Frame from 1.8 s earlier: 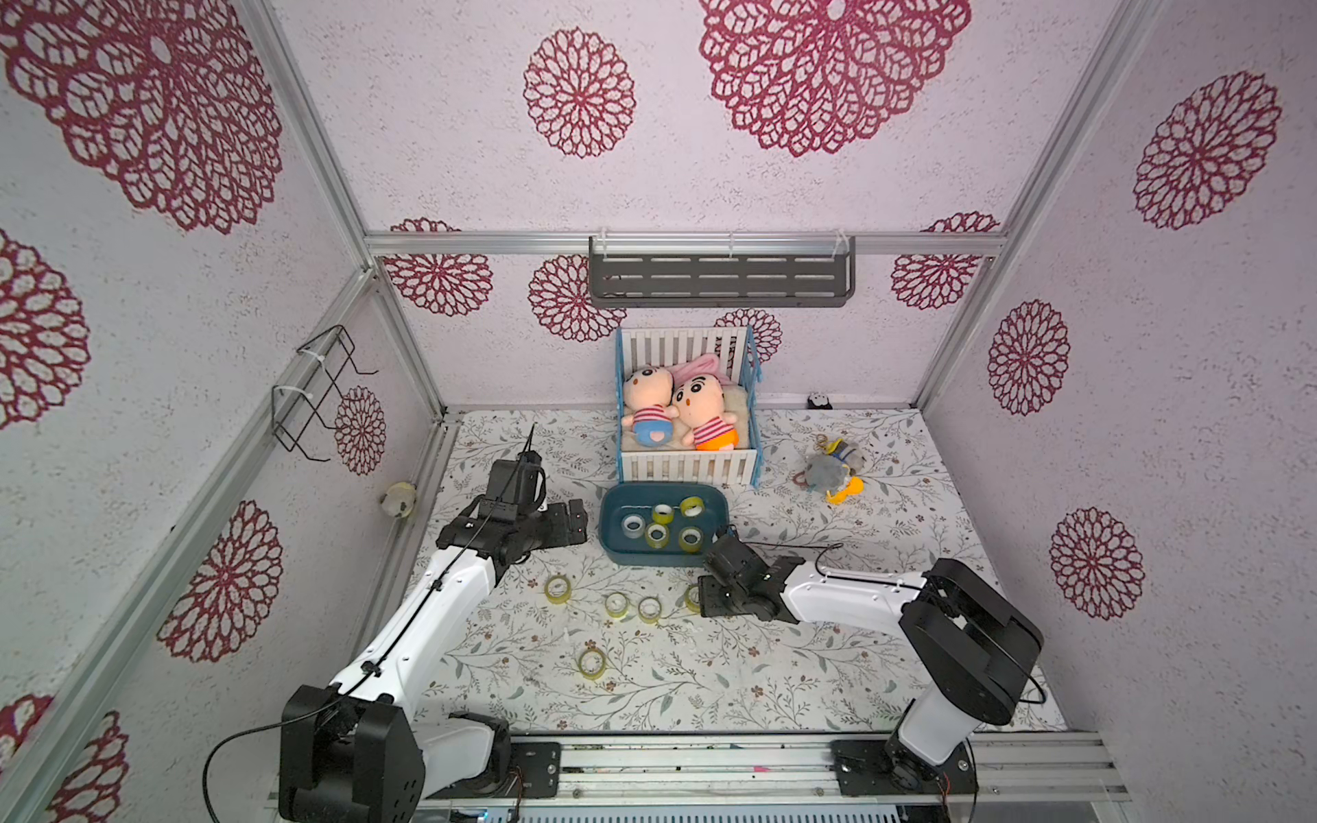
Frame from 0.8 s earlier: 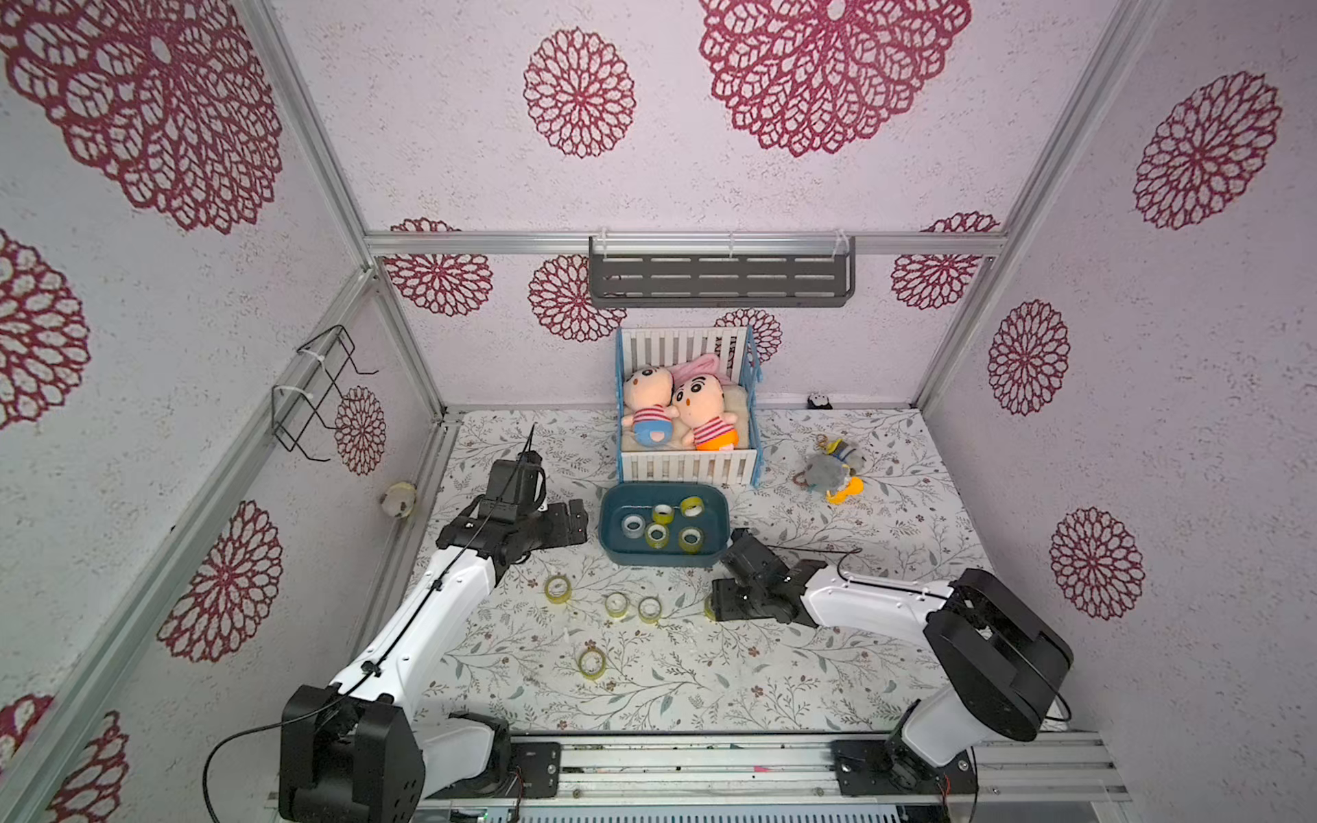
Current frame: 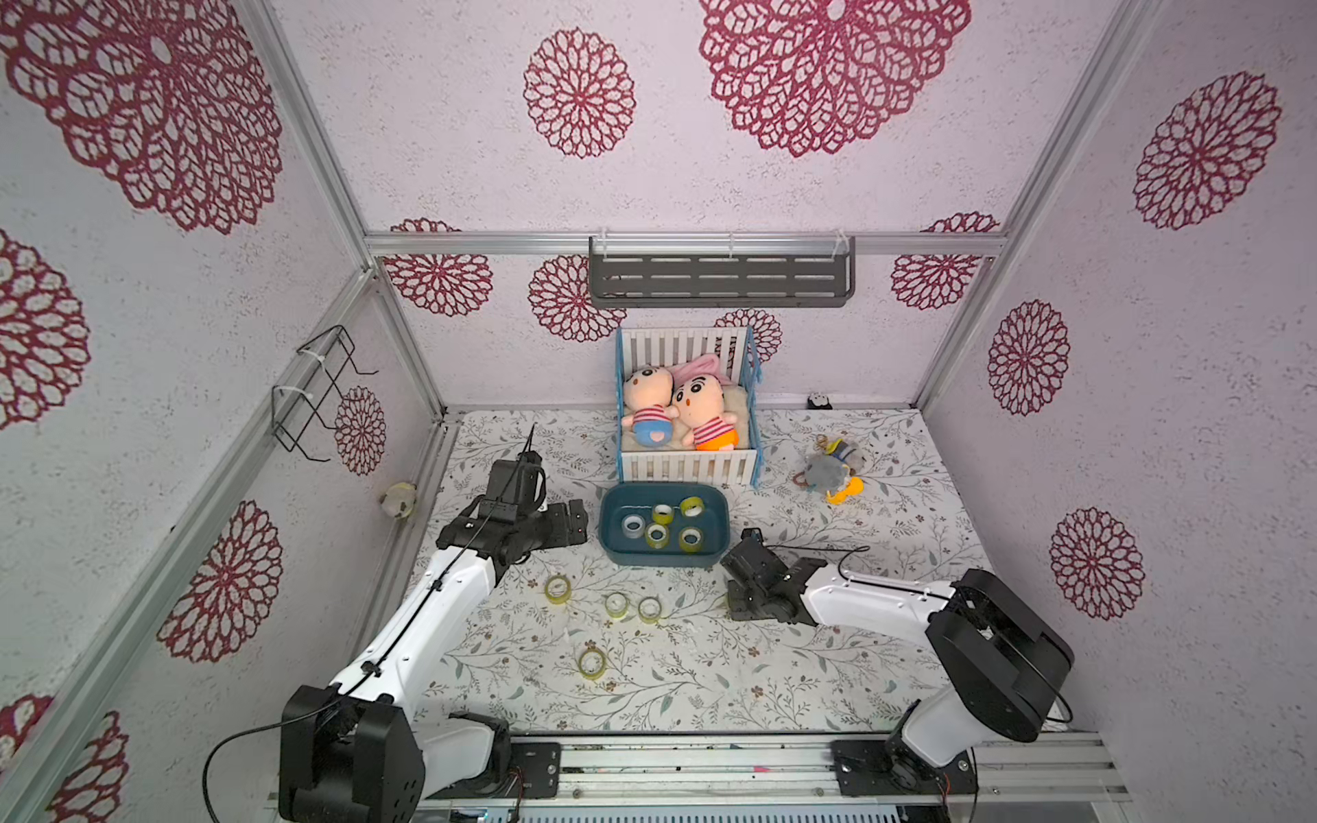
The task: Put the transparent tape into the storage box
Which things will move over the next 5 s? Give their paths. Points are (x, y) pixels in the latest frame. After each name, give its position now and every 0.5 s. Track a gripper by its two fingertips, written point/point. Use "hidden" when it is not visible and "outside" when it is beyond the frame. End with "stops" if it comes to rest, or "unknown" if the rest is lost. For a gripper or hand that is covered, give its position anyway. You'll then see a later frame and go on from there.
transparent tape roll: (733, 603) (712, 579) (691, 555) (671, 531) stops
robot's left gripper: (535, 525)/(586, 518) (535, 525)/(585, 518) (548, 527)/(597, 521) (563, 532)/(612, 528) (483, 519)/(539, 508) (495, 528)/(548, 515) (479, 531)/(534, 516) stops
robot's right gripper: (743, 601)/(750, 600) (742, 552)/(748, 552) (676, 510)/(682, 509) (663, 521)/(699, 518) (673, 535)/(709, 531) (670, 596)/(703, 593) (603, 638)/(634, 629) (600, 660)/(631, 649) (602, 673)/(633, 659) (593, 654)/(626, 642) (588, 650)/(622, 638)

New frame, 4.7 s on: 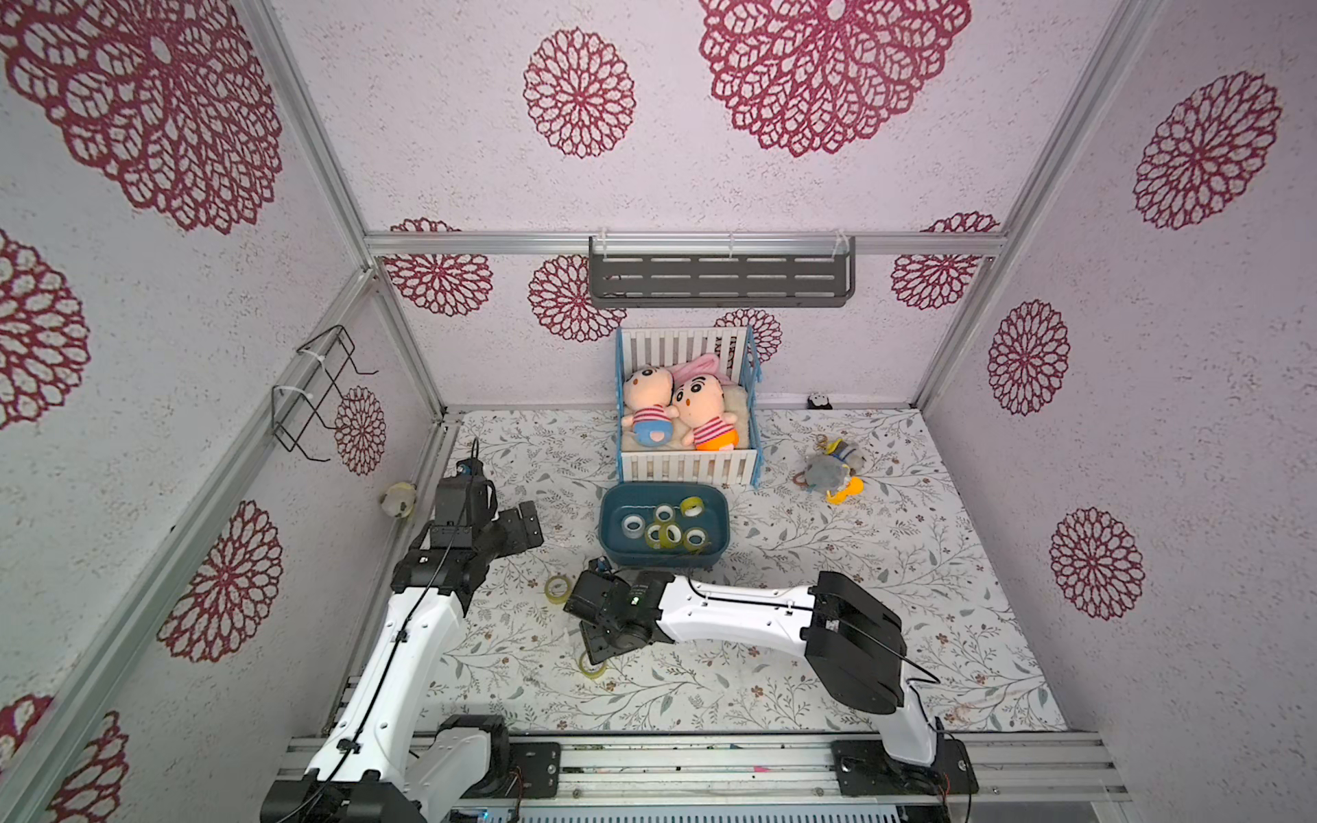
transparent tape roll: (591, 663) (592, 662) (594, 661) (595, 660) hidden (666, 552) (681, 523) hidden (696, 521) stops
robot's left gripper: (479, 529)/(533, 515) (479, 529)/(533, 515) (479, 529)/(533, 515) (478, 529)/(533, 515) (493, 524)/(546, 512) (549, 531)/(595, 526) (554, 533)/(601, 530) (551, 535)/(599, 533) (534, 535)/(585, 532) (502, 531)/(554, 520) (501, 528)/(553, 517)
robot's right gripper: (591, 646)/(625, 634) (588, 653)/(621, 641) (598, 660)/(631, 648) (609, 654)/(621, 649) (633, 640)/(639, 638) (677, 539)/(683, 539) (686, 522)/(691, 522) (682, 522)/(711, 521) (690, 519)/(725, 520) (709, 565)/(752, 570) (673, 602)/(716, 601)

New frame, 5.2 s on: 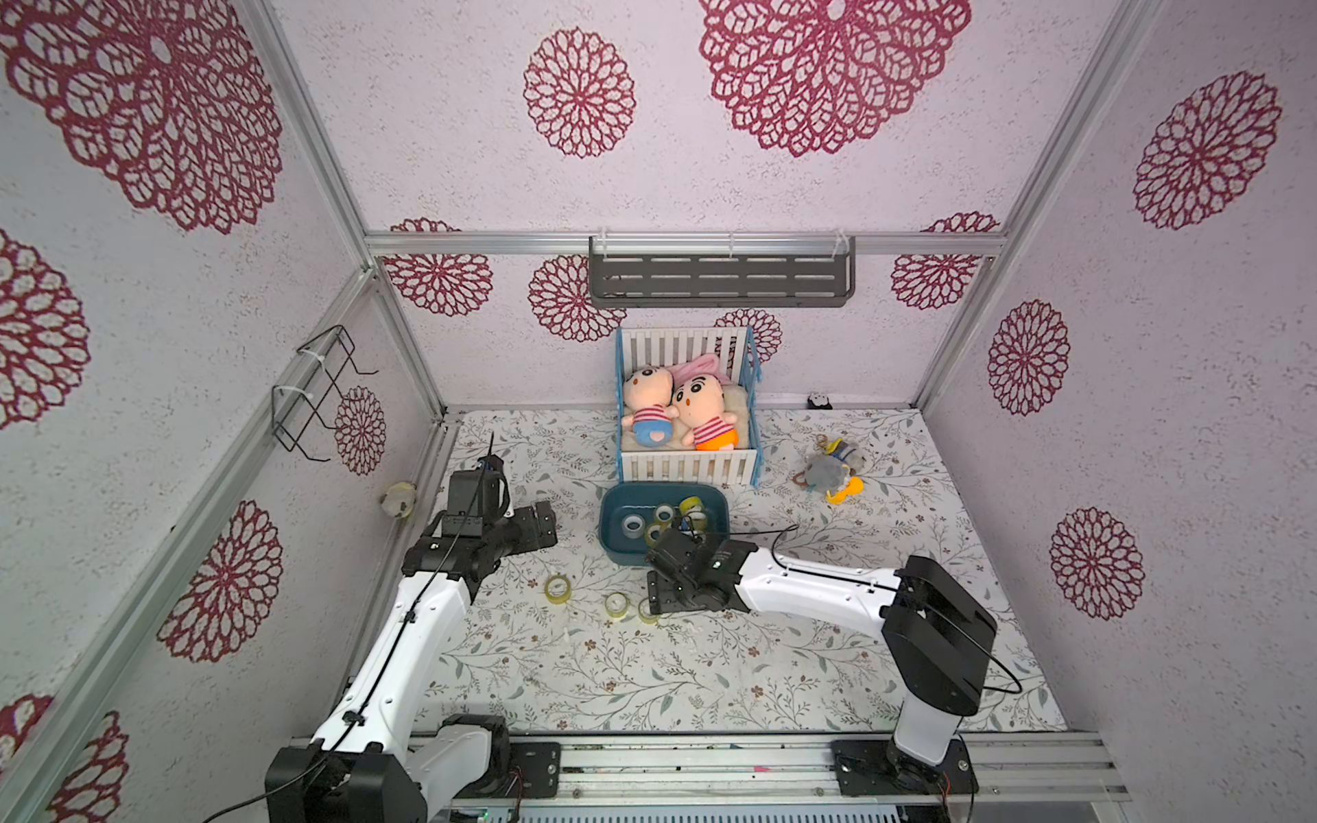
transparent tape roll: (650, 609) hidden hidden hidden hidden (689, 516) (652, 520) (643, 523) stops
robot's left gripper: (501, 528)/(553, 517) (504, 528)/(556, 517) (504, 528)/(556, 518) (505, 529)/(557, 518) (532, 532)/(582, 526) (560, 536)/(609, 537) (527, 530)/(581, 529) (519, 534)/(574, 532) (501, 533)/(557, 526) (485, 532)/(539, 518) (489, 530)/(543, 517)
robot's right gripper: (654, 596)/(696, 593) (657, 602)/(699, 592) (664, 611)/(704, 600) (693, 614)/(702, 611) (709, 589)/(715, 589) (705, 520)/(710, 520) (658, 514)/(663, 513) (636, 516)/(661, 513) (647, 501)/(679, 497) (686, 528)/(720, 528) (686, 552)/(721, 558)

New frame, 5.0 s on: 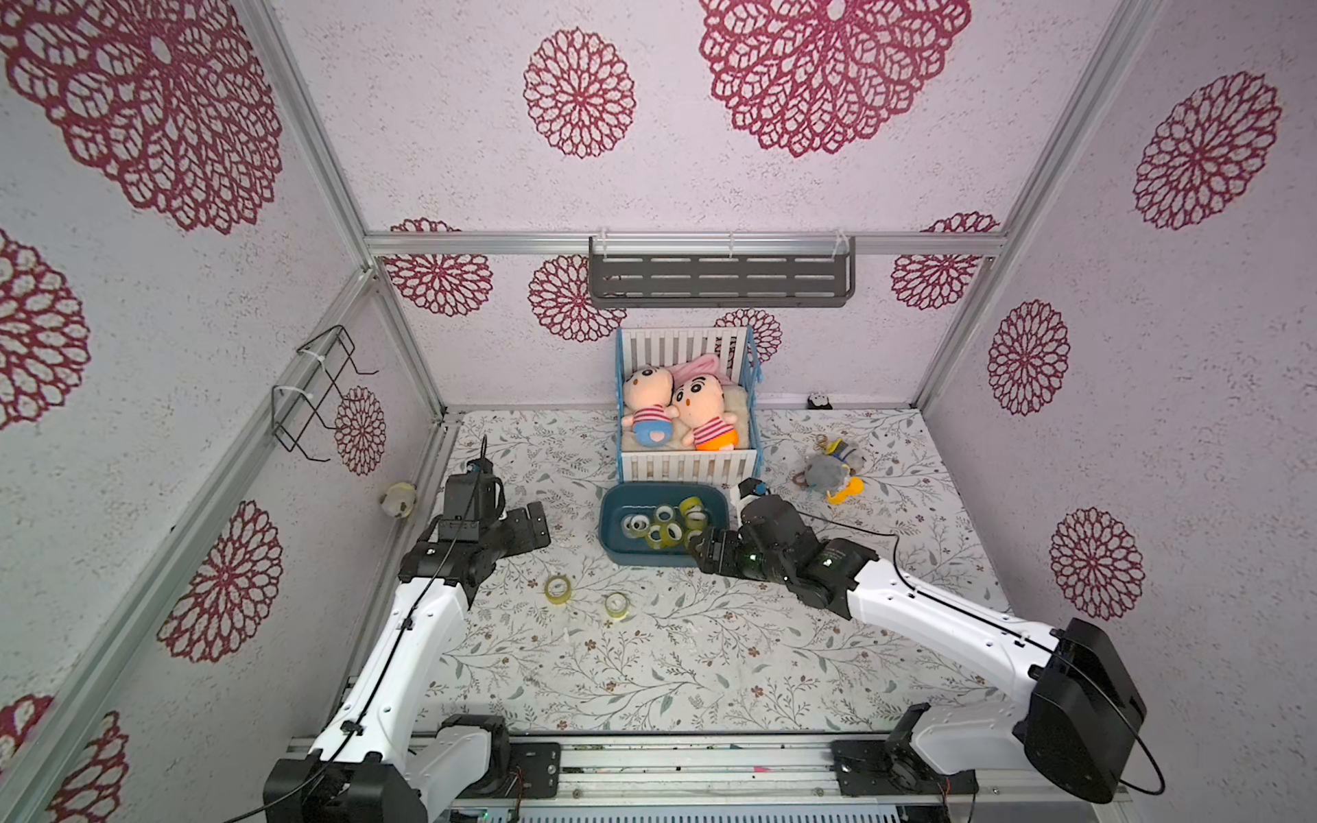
robot's left gripper: (489, 530)/(542, 517) (487, 531)/(540, 517) (488, 529)/(542, 516) (490, 528)/(543, 515) (493, 529)/(546, 516) (494, 529)/(547, 516) (495, 529)/(548, 516) (496, 529)/(548, 517) (497, 530)/(549, 517) (519, 534)/(568, 524) (565, 543)/(612, 542)
robot's right gripper: (688, 549)/(723, 555) (615, 580)/(656, 577) (621, 607)/(664, 596) (622, 602)/(664, 593) (614, 587)/(656, 579) (610, 593)/(651, 584) (615, 598)/(655, 589) (649, 592)/(688, 585) (689, 592)/(693, 592) (693, 562)/(697, 562) (692, 513)/(696, 513)

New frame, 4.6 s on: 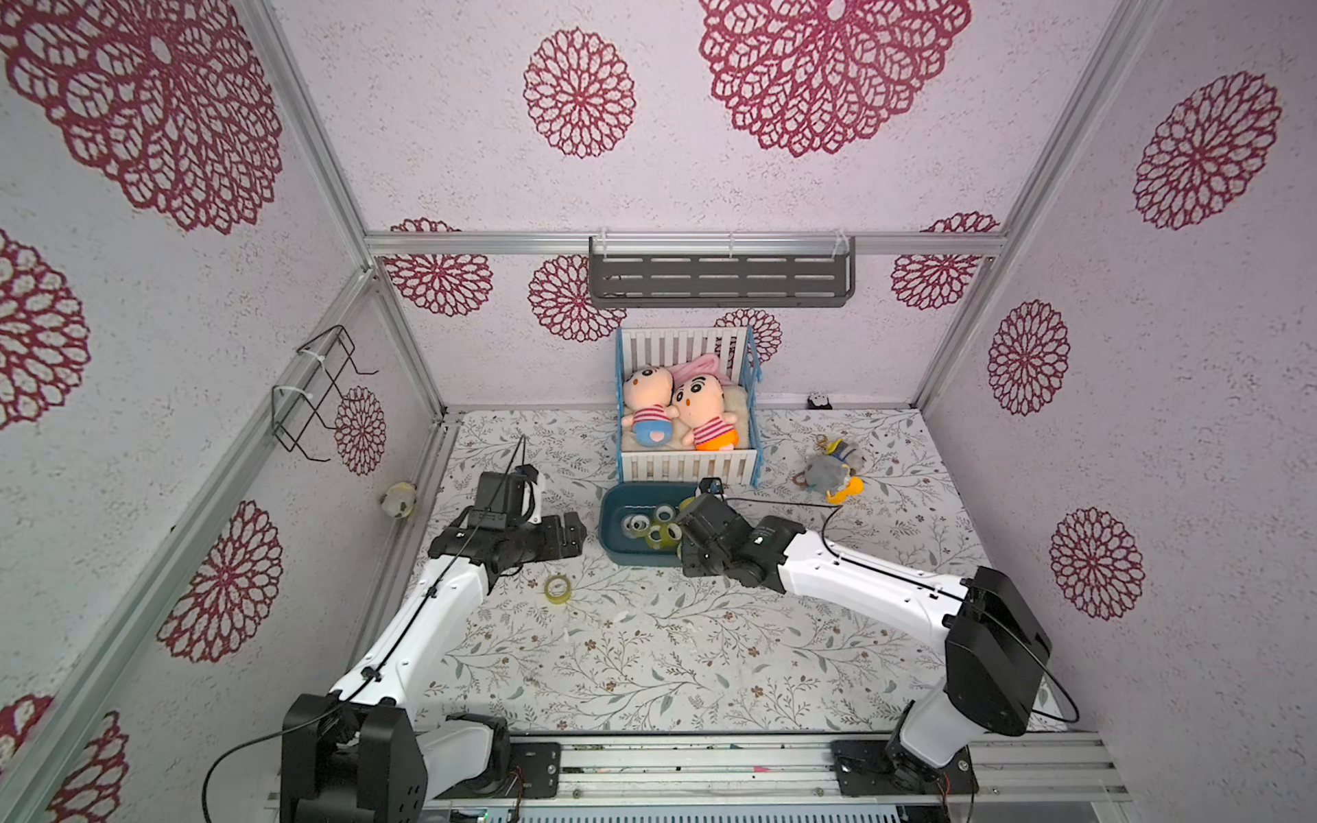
robot's left gripper: (538, 540)/(586, 533) (565, 543)/(612, 542) (558, 540)/(606, 540) (493, 519)/(546, 505) (442, 537)/(492, 507) (426, 543)/(476, 510) stops
robot's right gripper: (696, 551)/(700, 550) (685, 510)/(689, 510) (665, 508)/(696, 509) (668, 500)/(701, 503) (636, 531)/(686, 538) (584, 559)/(635, 555) (583, 566)/(633, 557) (571, 516)/(591, 514) (605, 594)/(606, 594) (617, 562)/(618, 562) (613, 549)/(615, 549)

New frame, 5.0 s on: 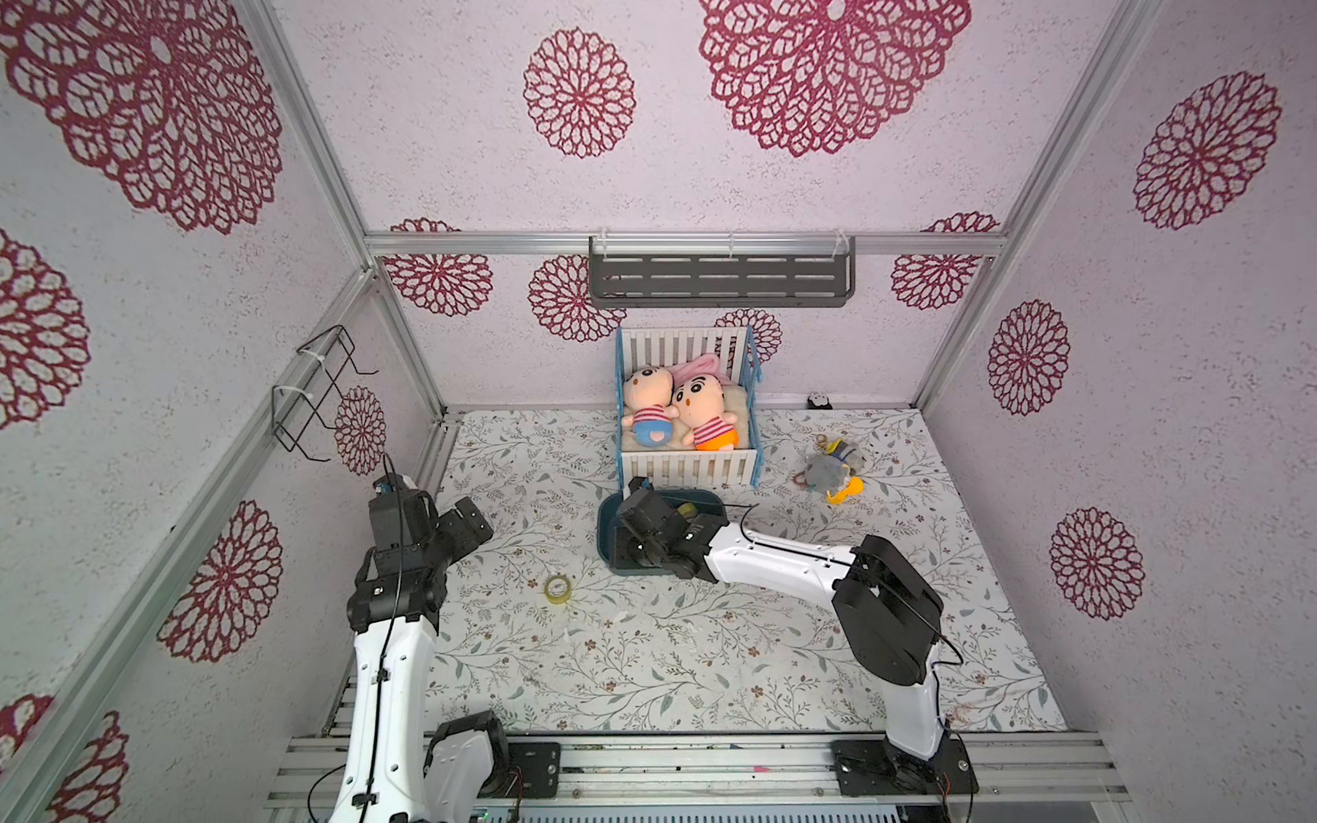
transparent tape roll: (558, 588) (558, 588) (558, 588) hidden hidden hidden hidden hidden (675, 545) (669, 541) (663, 538)
robot's left gripper: (422, 542)/(474, 510) (418, 543)/(470, 510) (416, 541)/(469, 509) (414, 539)/(467, 506) (415, 538)/(469, 506) (415, 538)/(469, 506) (416, 539)/(469, 507) (419, 538)/(472, 507) (465, 531)/(518, 509) (478, 529)/(531, 511) (479, 530)/(533, 513)
robot's right gripper: (613, 549)/(615, 549) (564, 573)/(598, 572) (561, 583)/(597, 584) (563, 582)/(599, 583) (570, 585)/(605, 586) (596, 601)/(630, 599) (615, 605)/(622, 605) (627, 611)/(635, 611) (658, 571)/(666, 571) (687, 528)/(694, 529) (663, 523)/(689, 525)

